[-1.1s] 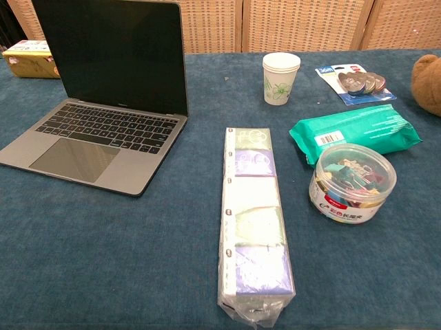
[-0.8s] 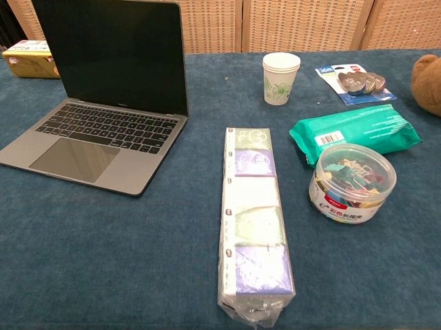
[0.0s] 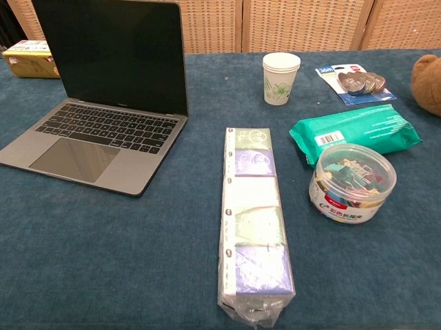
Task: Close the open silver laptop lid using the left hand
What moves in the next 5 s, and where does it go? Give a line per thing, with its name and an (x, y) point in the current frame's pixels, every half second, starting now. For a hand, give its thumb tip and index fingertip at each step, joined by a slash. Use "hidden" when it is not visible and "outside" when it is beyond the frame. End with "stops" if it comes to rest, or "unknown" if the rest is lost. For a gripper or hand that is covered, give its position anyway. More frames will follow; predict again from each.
silver laptop: (103, 98) (103, 98) (103, 98) (103, 98) (103, 98) (103, 98) (103, 98) (102, 99) (99, 102) (94, 112) (90, 129)
left black robot hand: outside outside outside outside (37, 34)/(55, 0) (65, 29)/(88, 0) (89, 35)/(114, 0) (94, 47)/(120, 2) (79, 55)/(112, 11) (64, 77)/(105, 35) (51, 115)/(96, 76)

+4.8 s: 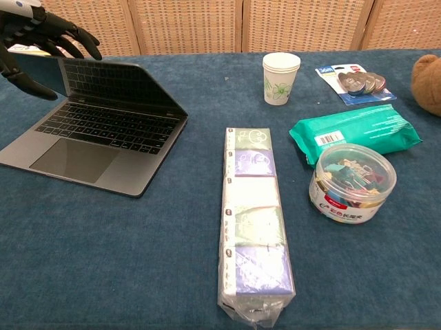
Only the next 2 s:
silver laptop: (91, 122) (90, 140) (94, 143) stops
left black robot hand: (56, 98)/(100, 58) (43, 140)/(91, 102) (36, 184)/(84, 144) (30, 197)/(77, 156) (11, 136)/(49, 97)

